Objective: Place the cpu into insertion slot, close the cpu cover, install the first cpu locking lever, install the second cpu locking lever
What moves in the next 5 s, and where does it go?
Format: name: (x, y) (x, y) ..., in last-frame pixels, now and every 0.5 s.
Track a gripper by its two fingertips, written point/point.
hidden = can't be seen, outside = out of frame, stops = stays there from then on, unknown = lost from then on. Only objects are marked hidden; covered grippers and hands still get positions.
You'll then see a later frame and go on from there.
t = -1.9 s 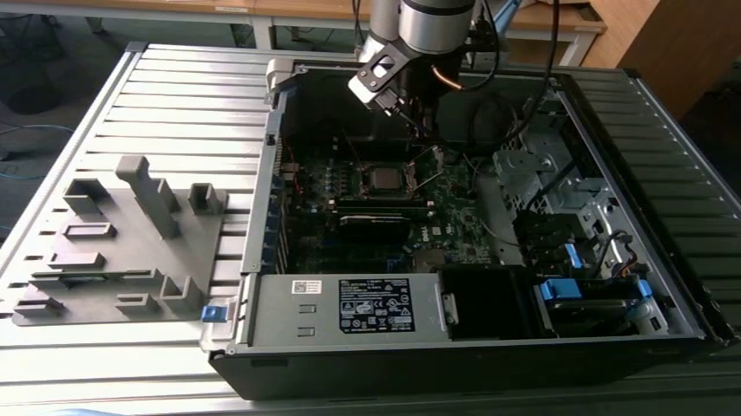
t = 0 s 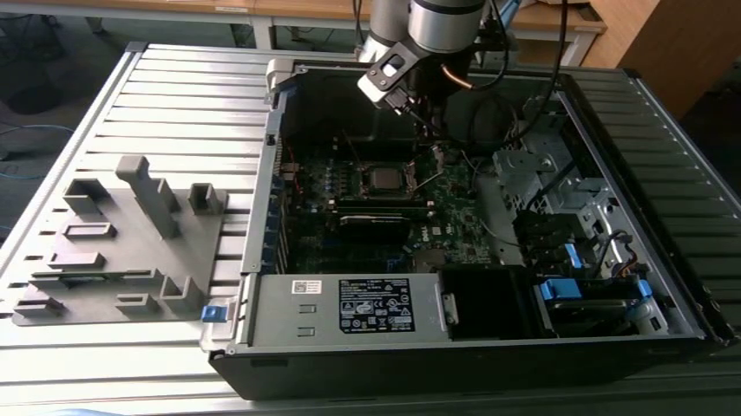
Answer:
gripper: (423, 150)/(423, 150) (423, 150)/(423, 150) (426, 150)/(426, 150) (428, 150)/(428, 150) (429, 150)/(429, 150) (430, 150)/(430, 150) (431, 150)/(431, 150) (433, 150)/(433, 150) (436, 150)/(436, 150) (441, 150)/(441, 150) (445, 150)/(445, 150)

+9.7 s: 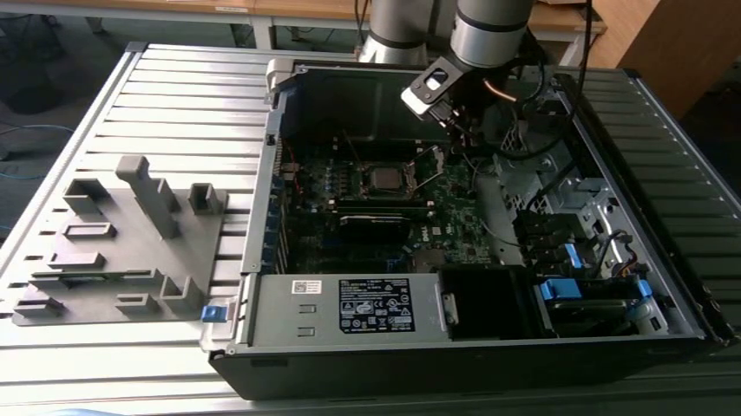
metal cpu cover: (426, 168) (426, 168) (423, 166) (419, 164) (406, 166) (393, 169) (391, 171) (389, 174) stops
gripper: (453, 157)/(453, 156) (453, 157)/(453, 156) (449, 157)/(449, 156) (441, 157)/(441, 157) (429, 157)/(429, 157) (418, 157)/(418, 157) (418, 157)/(418, 157) (414, 158)/(414, 157) (408, 159)/(408, 159) stops

